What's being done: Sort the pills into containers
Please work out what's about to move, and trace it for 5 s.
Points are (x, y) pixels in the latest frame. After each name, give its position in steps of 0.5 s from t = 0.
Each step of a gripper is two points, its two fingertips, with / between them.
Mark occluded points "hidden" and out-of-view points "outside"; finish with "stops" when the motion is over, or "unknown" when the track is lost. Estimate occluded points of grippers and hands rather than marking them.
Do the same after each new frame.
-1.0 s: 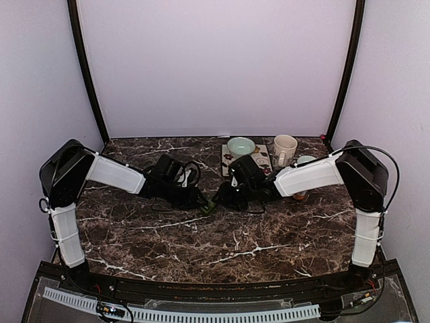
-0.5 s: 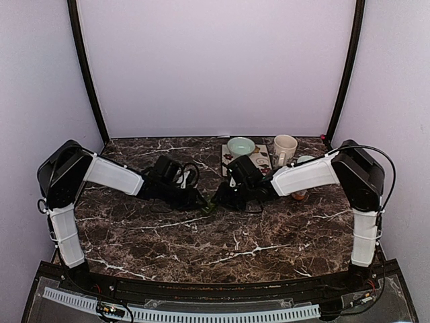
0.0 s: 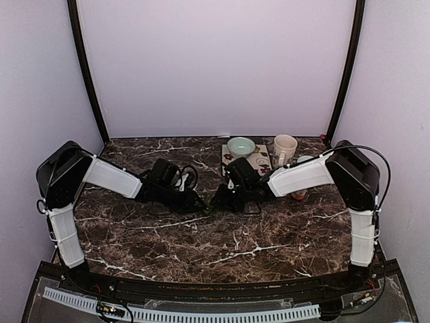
robot's left gripper: (199, 210)/(205, 208) (198, 209)/(204, 206) (198, 209)/(205, 207) (200, 210)/(206, 208) (201, 209)/(205, 208) (200, 209)/(206, 207) (196, 206)/(203, 202) (188, 184)/(195, 181) (199, 176)/(203, 174) (205, 183)/(208, 181) (207, 188)/(209, 186)
robot's right gripper: (211, 202)/(219, 206) (211, 202)/(217, 205) (211, 201)/(216, 204) (210, 201)/(215, 204) (210, 201)/(215, 204) (210, 201)/(216, 204) (211, 197)/(223, 202) (214, 192)/(219, 193) (199, 203)/(199, 203) (197, 210)/(198, 210) (202, 210)/(203, 210)

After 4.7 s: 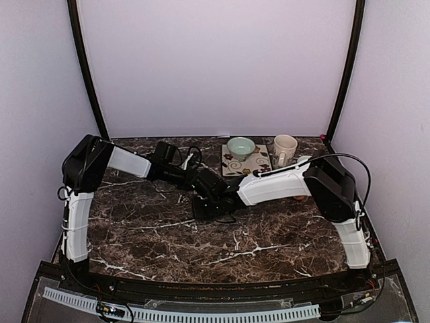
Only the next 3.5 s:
robot's left gripper: (206, 187)/(209, 185) (205, 192)/(208, 191) (202, 193)/(205, 192) (200, 194)/(204, 192) (185, 168)/(193, 165) (147, 146)/(161, 143) (131, 137)/(148, 136) (128, 143)/(145, 144)
robot's right gripper: (199, 211)/(199, 211) (208, 209)/(208, 209) (214, 209)/(215, 209) (217, 210)/(217, 210) (221, 207)/(227, 206) (273, 143)/(289, 143) (340, 137)/(362, 145) (341, 149)/(364, 159)

